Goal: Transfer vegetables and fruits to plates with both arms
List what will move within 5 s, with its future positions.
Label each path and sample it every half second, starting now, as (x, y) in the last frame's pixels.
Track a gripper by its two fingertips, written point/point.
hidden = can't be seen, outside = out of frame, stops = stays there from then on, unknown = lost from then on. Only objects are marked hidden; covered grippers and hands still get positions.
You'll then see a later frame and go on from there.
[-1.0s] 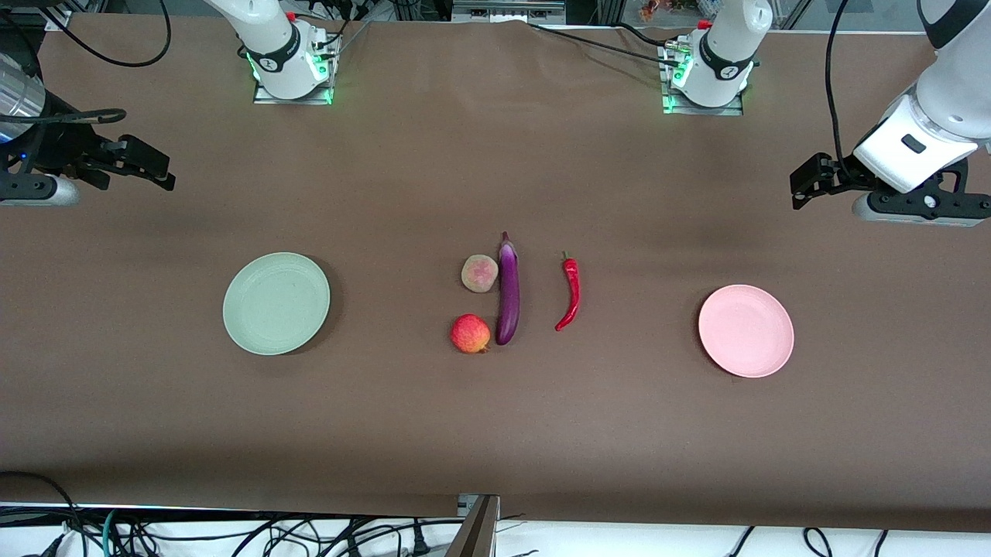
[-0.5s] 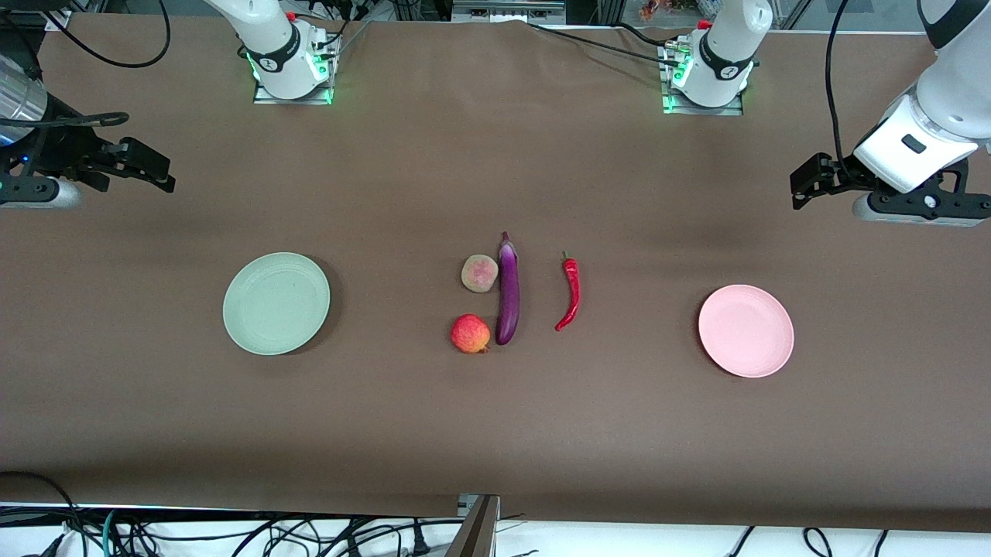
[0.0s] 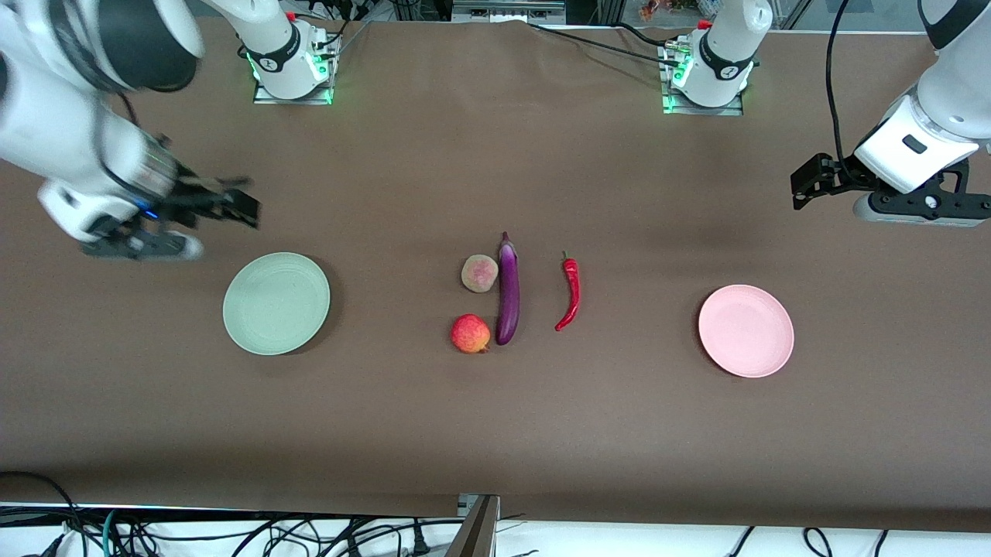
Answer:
red pomegranate: (471, 334) (471, 334) (471, 334) (471, 334) (423, 334) (375, 334) (317, 328) (263, 322) hidden (242, 313) (242, 313)
red chili pepper: (570, 292) (570, 292) (570, 292) (570, 292) (570, 292) (570, 292) (570, 292) (570, 292) (570, 292) (581, 292) (672, 307)
robot's left gripper: (795, 205)/(858, 209) (794, 203)/(857, 207) (794, 202)/(857, 206) (794, 202)/(857, 206) (794, 202)/(857, 206) (758, 193)/(817, 200) (659, 242)/(706, 252) (574, 269)/(615, 272) (551, 279)/(587, 280) (585, 283)/(592, 284) (688, 291)/(696, 292)
robot's right gripper: (203, 226)/(258, 227) (380, 310)/(422, 324) (429, 326)/(464, 346) (451, 327)/(483, 347) (460, 328)/(488, 346) (379, 326)/(414, 340) (264, 314)/(302, 320) (247, 312)/(286, 319) (299, 298)/(339, 316) (378, 286)/(412, 313) (455, 266)/(482, 295)

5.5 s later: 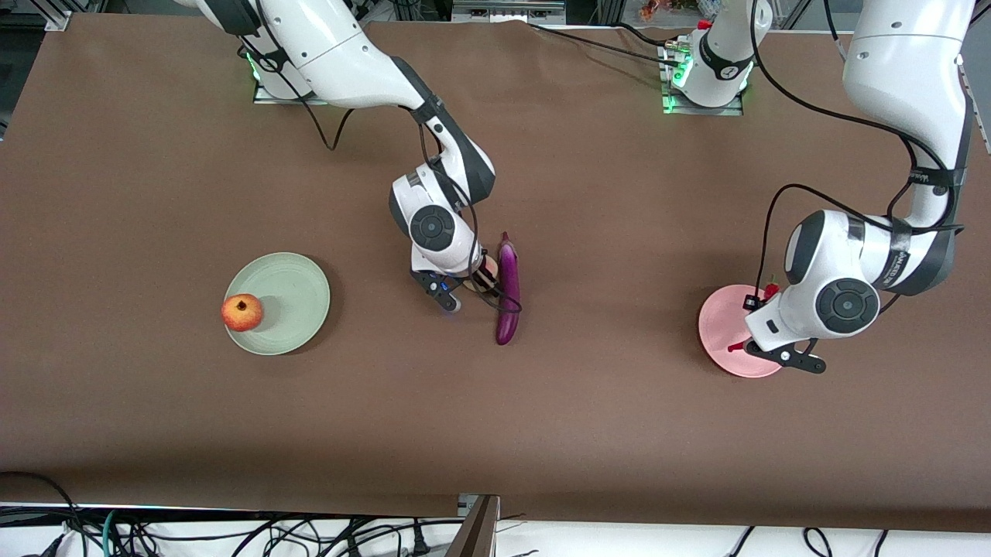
pale peach: (480, 274) (432, 274) (296, 282) (297, 276) (266, 272) stops
purple eggplant: (508, 291) (508, 291) (508, 291) (508, 291) (508, 291) (520, 294) (618, 302) (715, 311) (757, 318) stops
robot's left gripper: (762, 312)/(770, 314) (749, 311)/(774, 319) (689, 300)/(731, 312) (558, 284)/(601, 286) (490, 280)/(528, 280) (505, 284)/(520, 284) (593, 278)/(609, 276) (728, 300)/(746, 302) (740, 309)/(769, 314) (734, 309)/(781, 318) (788, 284)/(853, 291)
robot's right gripper: (468, 263)/(494, 289) (421, 270)/(447, 289) (285, 281)/(318, 290) (269, 292)/(309, 302) (236, 286)/(284, 297) (207, 267)/(259, 278) (149, 210)/(206, 217) (146, 208)/(201, 212) (149, 216)/(206, 218) (119, 213)/(175, 213) (115, 213)/(174, 212)

